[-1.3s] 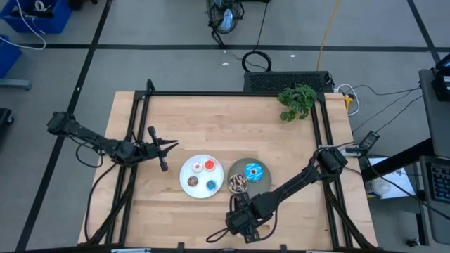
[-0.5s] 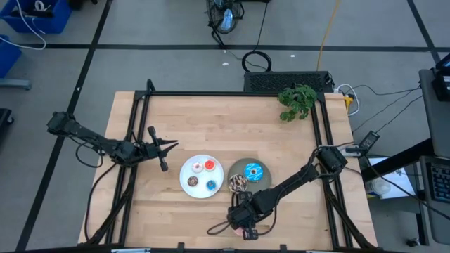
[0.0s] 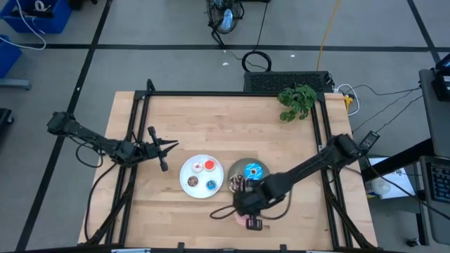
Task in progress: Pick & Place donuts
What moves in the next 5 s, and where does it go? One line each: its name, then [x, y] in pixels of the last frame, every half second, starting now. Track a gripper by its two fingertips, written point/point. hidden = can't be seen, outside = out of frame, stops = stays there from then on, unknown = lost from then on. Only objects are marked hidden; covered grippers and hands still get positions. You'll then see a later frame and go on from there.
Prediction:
pink frosted donut: [244, 216] hidden hidden hidden hidden [260, 193] stops
robot's right gripper: [246, 211]/[246, 210] [255, 207]/[255, 206] [257, 210]/[257, 210] [259, 185]/[259, 185] [263, 188]/[263, 187] [260, 190]/[260, 190] [260, 188]/[260, 187] [256, 189]/[258, 186] [256, 189]/[259, 184] [258, 187]/[261, 182] [260, 185]/[263, 180]

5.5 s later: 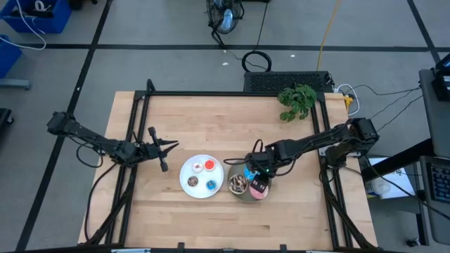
robot's right gripper: [257, 183]/[260, 178] [254, 159]/[256, 153] [270, 139]/[271, 138] [279, 139]/[279, 139] [282, 142]/[282, 142] [283, 144]/[283, 144] [283, 148]/[283, 148] stops

